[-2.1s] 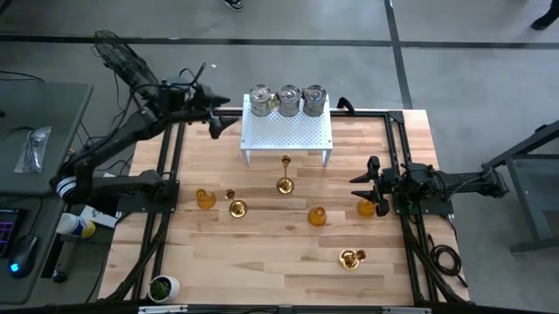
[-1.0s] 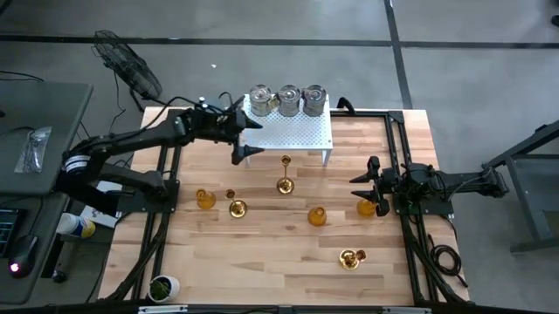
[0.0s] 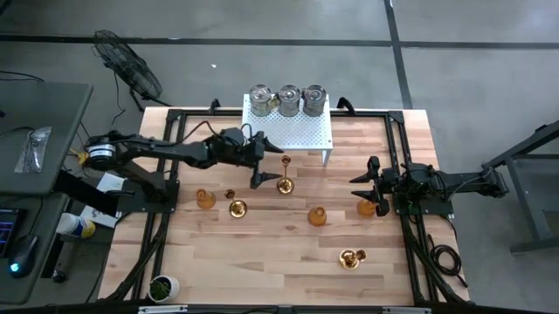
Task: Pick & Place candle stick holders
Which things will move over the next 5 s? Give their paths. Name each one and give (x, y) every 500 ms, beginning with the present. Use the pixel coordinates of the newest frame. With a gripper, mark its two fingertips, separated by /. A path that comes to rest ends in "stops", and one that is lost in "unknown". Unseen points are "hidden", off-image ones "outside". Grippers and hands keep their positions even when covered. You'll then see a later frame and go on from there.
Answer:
tall gold candlestick holder: (286, 176) (286, 176) (286, 176) (286, 175) (288, 173) (290, 167) (295, 147) (303, 122) (316, 107) (319, 104) (316, 102)
robot's left gripper: (284, 153)/(282, 176) (290, 156)/(287, 177) (292, 162)/(290, 176) (292, 163)/(291, 174) (291, 170)/(291, 171) (296, 160)/(296, 161) (302, 131)/(302, 131) (310, 101)/(310, 101) (323, 92)/(323, 93) (324, 87)/(324, 87) (323, 87)/(323, 87)

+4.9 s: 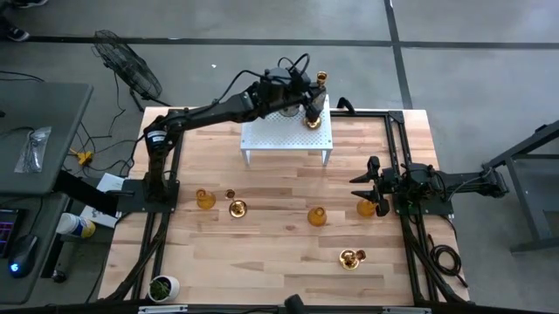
robot's left gripper: (323, 87)/(323, 88) (324, 86)/(325, 88) (324, 87)/(324, 88) (326, 91)/(327, 92) (325, 89)/(329, 96) (320, 90)/(324, 98) (313, 93)/(318, 101) (297, 100)/(302, 108) (273, 120)/(276, 129) (245, 145)/(247, 155) (226, 172)/(225, 189)

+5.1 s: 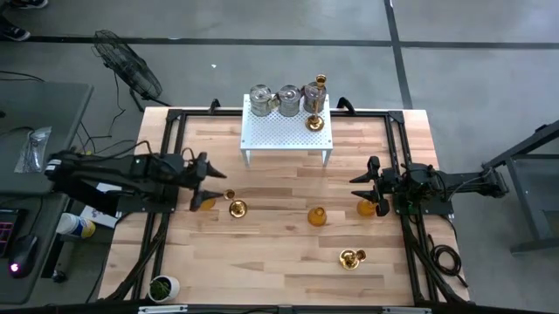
short gold candlestick holder: (236, 204) (236, 204) (236, 204) (236, 204) (244, 189) (254, 169) (265, 147) (280, 117) (284, 108) stops
robot's left gripper: (226, 178)/(225, 195) (233, 189)/(230, 205) (241, 193)/(239, 209) (240, 200)/(239, 206) (243, 198)/(243, 199) (249, 176)/(249, 176) (271, 135)/(271, 136) (288, 103)/(289, 103) stops

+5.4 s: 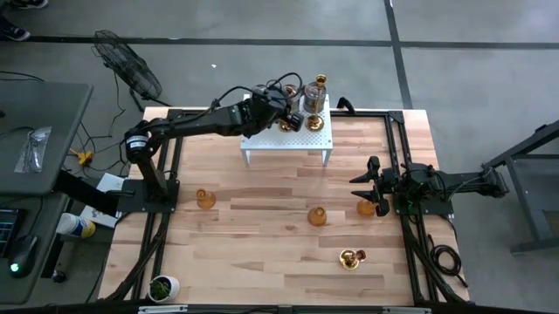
robot's left gripper: (290, 100)/(290, 100) (291, 100)/(292, 100) (293, 100)/(293, 100) (295, 97)/(300, 102) (293, 95)/(301, 103) (288, 95)/(296, 103) (265, 102)/(273, 111) (243, 130)/(248, 139) (230, 153)/(232, 163) (231, 157)/(232, 168) (228, 143)/(230, 153)

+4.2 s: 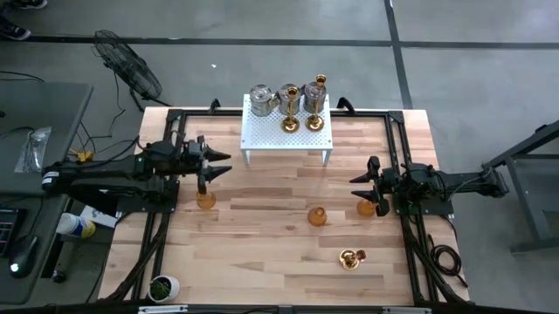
robot's left gripper: (231, 157)/(232, 167) (231, 154)/(232, 165) (226, 140)/(229, 149) stops
robot's right gripper: (351, 192)/(349, 182) (351, 192)/(349, 182) (351, 192)/(349, 182) (351, 192)/(349, 182) (353, 194)/(350, 186) (359, 185)/(357, 175) (357, 185)/(355, 176) (385, 236)/(377, 229) (376, 246)/(370, 237) (374, 251)/(369, 242) (369, 257)/(364, 247)

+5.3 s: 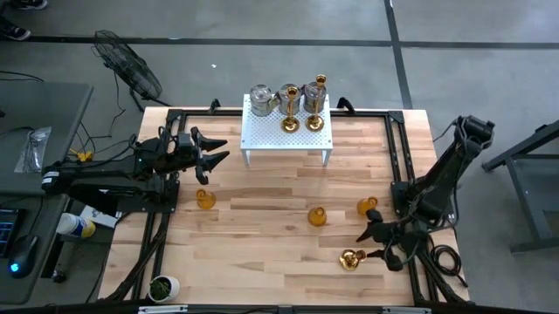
gold candlestick holder: (352, 259) (352, 259) (352, 259) (353, 259) (353, 260) (345, 246) (333, 216) (322, 197) (318, 189) (315, 187) (311, 187)
robot's right gripper: (362, 258)/(356, 244) (354, 270)/(346, 253) (351, 269)/(345, 255) (353, 269)/(349, 260) (352, 264)/(349, 258) (339, 245)/(337, 239) (326, 211)/(325, 205) (310, 188)/(310, 182) (308, 178)/(309, 172) stops

